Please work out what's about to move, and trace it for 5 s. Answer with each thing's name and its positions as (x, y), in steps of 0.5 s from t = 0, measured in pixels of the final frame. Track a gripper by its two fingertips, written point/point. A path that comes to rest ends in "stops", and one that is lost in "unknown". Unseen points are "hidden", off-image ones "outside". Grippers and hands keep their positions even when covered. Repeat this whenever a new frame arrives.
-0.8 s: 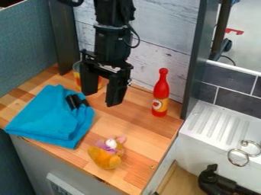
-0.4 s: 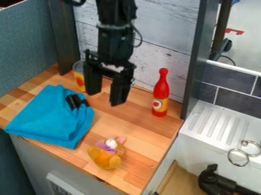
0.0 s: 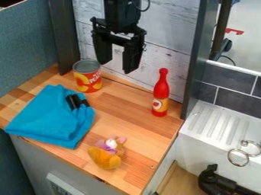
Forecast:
red ketchup bottle: (161, 94) (161, 94) (161, 94) (161, 94) (161, 94) (161, 95) (154, 92) (146, 88) (121, 85) (98, 96) (97, 107)
black robot gripper: (105, 63)/(130, 72) (121, 55)/(145, 62) (137, 69)/(160, 76) (142, 76)/(165, 84) (146, 78)/(167, 85) (150, 84)/(164, 88) (144, 82)/(157, 85) (135, 76)/(150, 79) (110, 73)/(125, 76) (86, 84)/(100, 87) (83, 97)/(96, 100)

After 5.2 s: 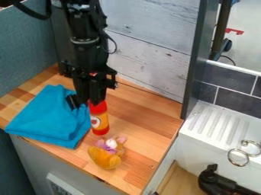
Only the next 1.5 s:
red ketchup bottle: (98, 111) (96, 118) (98, 117) (99, 116)
black robot gripper: (83, 102)/(96, 105) (80, 106)/(94, 109) (74, 97)/(95, 102) (69, 90)/(95, 96)

